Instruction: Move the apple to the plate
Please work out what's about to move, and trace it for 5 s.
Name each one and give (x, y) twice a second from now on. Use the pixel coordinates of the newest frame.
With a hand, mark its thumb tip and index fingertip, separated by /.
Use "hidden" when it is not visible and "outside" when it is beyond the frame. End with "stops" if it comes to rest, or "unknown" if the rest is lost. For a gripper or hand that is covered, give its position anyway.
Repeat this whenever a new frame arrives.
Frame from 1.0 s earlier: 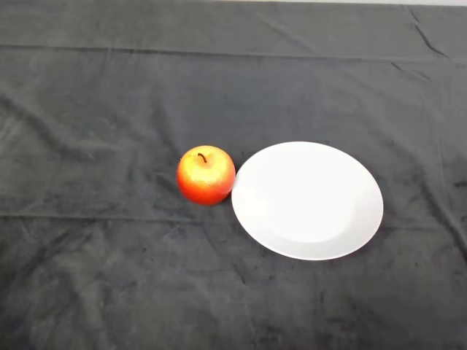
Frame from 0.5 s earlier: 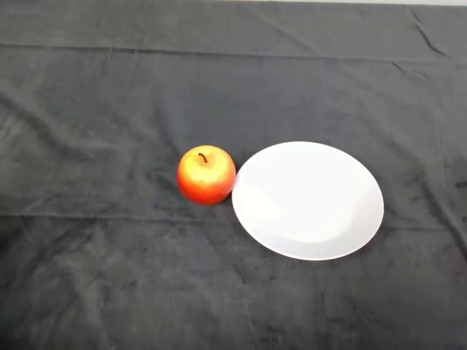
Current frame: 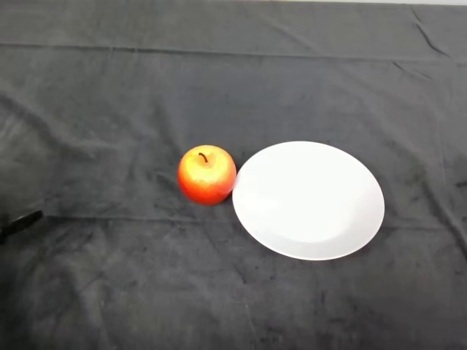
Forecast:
red and yellow apple: (207, 175) (207, 175) (207, 175) (207, 175) (208, 174) (209, 179) (227, 140) (290, 136) (301, 192) (307, 199) (305, 198)
black robot hand: (41, 214)/(0, 109) (132, 184)/(18, 36) (207, 232)/(143, 78) (228, 227)/(180, 90) (244, 225)/(212, 113) (242, 204)/(242, 147) (259, 171)/(263, 109) (319, 175)/(336, 106) (326, 230)/(347, 168) (331, 238)/(354, 180) (331, 246)/(339, 131)

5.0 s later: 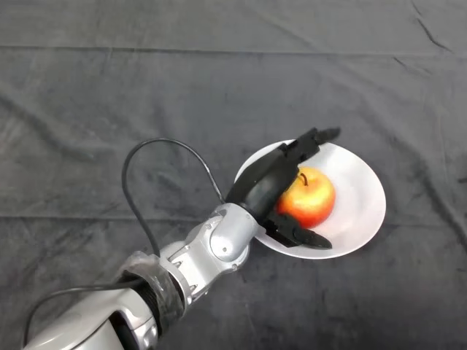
black robot hand: (331, 246)/(339, 131) (280, 221)/(274, 77) (167, 136)/(82, 0) outside outside outside outside outside outside outside outside

